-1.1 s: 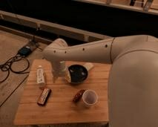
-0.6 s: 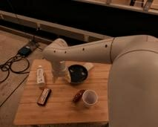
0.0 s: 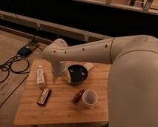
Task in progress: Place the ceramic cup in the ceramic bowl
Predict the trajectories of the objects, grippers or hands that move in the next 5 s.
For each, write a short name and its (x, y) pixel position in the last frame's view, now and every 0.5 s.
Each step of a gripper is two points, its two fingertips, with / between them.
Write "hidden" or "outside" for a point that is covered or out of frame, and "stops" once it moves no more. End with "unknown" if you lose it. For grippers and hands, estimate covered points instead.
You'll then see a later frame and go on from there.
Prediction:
translucent white cup: (90, 98) (90, 98) (90, 98) (90, 98) (90, 98) (90, 98) (90, 98) (88, 97) (86, 94) (85, 86) (82, 75)
shiny reddish-brown wrapped snack: (79, 96) (79, 96) (79, 96) (79, 96) (79, 96) (79, 96) (79, 96) (78, 96) (77, 96) (75, 95) (75, 94)
robot's right gripper: (56, 83)/(71, 82) (56, 83)/(71, 82) (56, 83)/(71, 82) (62, 85)/(77, 85) (67, 88)/(83, 89) (70, 92)/(85, 94) (73, 95)/(87, 97) (75, 96)/(85, 98) (80, 94)/(81, 94) (80, 87)/(82, 87) (75, 76)/(76, 76)

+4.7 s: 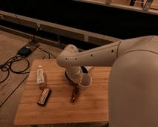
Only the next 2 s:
translucent white cup: (85, 81) (80, 71) (80, 70) (80, 70) hidden
robot's right gripper: (79, 83)/(80, 83) (74, 73)/(75, 73) (75, 71)/(76, 70) (72, 72)/(76, 70) (67, 74)/(79, 69)

